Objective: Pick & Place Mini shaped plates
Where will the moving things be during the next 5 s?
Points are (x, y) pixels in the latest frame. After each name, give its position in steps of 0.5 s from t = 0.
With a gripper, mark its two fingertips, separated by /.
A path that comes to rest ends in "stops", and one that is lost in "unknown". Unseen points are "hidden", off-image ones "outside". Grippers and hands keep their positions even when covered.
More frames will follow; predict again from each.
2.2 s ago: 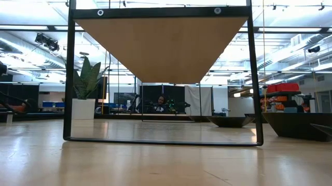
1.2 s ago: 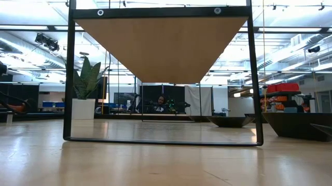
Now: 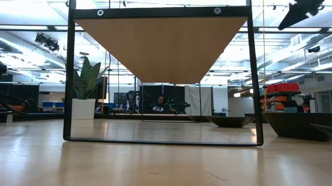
black robot gripper: (278, 28)/(280, 30) (266, 43)/(268, 45) (259, 58)/(262, 59) (259, 71)/(263, 73) (257, 85)/(264, 87) (253, 101)/(261, 103) (251, 110)/(259, 112) (252, 115)/(260, 117) (253, 119)/(260, 121) (255, 119)/(258, 121) (254, 118)/(257, 119)

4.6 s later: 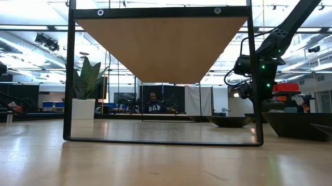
small black plate: (258, 118) (257, 117) (255, 115) (250, 101) (228, 71) (215, 53) hidden hidden hidden hidden hidden
black robot gripper: (255, 119)/(258, 120) (254, 118)/(257, 119) (254, 115)/(256, 116) (249, 100)/(252, 101) (229, 70)/(232, 71) (214, 49)/(217, 50) (203, 44)/(205, 45) (191, 45)/(193, 47) (188, 51)/(191, 53) (192, 58)/(195, 60) (193, 62)/(196, 63)

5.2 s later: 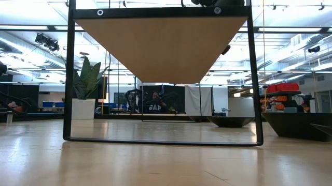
black robot gripper: (193, 63)/(196, 64) (193, 63)/(196, 64) (193, 63)/(196, 65) (193, 63)/(196, 65) (193, 62)/(199, 65) (193, 63)/(201, 66) (193, 64)/(201, 67) (193, 64)/(201, 67) (196, 62)/(203, 65) (199, 60)/(205, 63) (210, 71)/(216, 73)

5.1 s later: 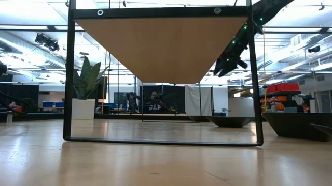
black robot gripper: (214, 74)/(219, 77) (213, 84)/(219, 87) (214, 103)/(219, 105) (211, 110)/(215, 114) (211, 113)/(214, 117) (209, 112)/(213, 116) (207, 112)/(213, 116) (207, 115)/(213, 118) (208, 117)/(212, 119) stops

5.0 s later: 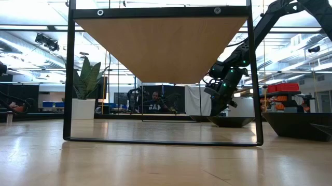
small black plate: (201, 118) (205, 101) (209, 84) hidden hidden hidden hidden hidden hidden hidden hidden
black robot gripper: (210, 117)/(212, 118) (213, 100)/(215, 101) (216, 83)/(218, 84) (204, 67)/(206, 68) (192, 54)/(194, 55) (176, 54)/(179, 55) (171, 59)/(173, 60) (170, 66)/(172, 67) (169, 65)/(175, 67) (186, 68)/(192, 71) (214, 74)/(219, 79)

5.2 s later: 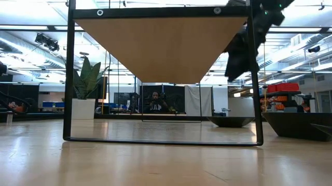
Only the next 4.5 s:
small black plate: (231, 122) (231, 122) (231, 122) (231, 122) (231, 122) (230, 122) (227, 111) (233, 92) hidden hidden
black robot gripper: (225, 76)/(229, 82) (228, 96)/(235, 101) (231, 115)/(240, 120) (234, 120)/(240, 123) (236, 122)/(238, 123) (236, 122)/(238, 123) (233, 111)/(235, 112) (239, 92)/(242, 94) (224, 70)/(227, 71) (203, 47)/(206, 48)

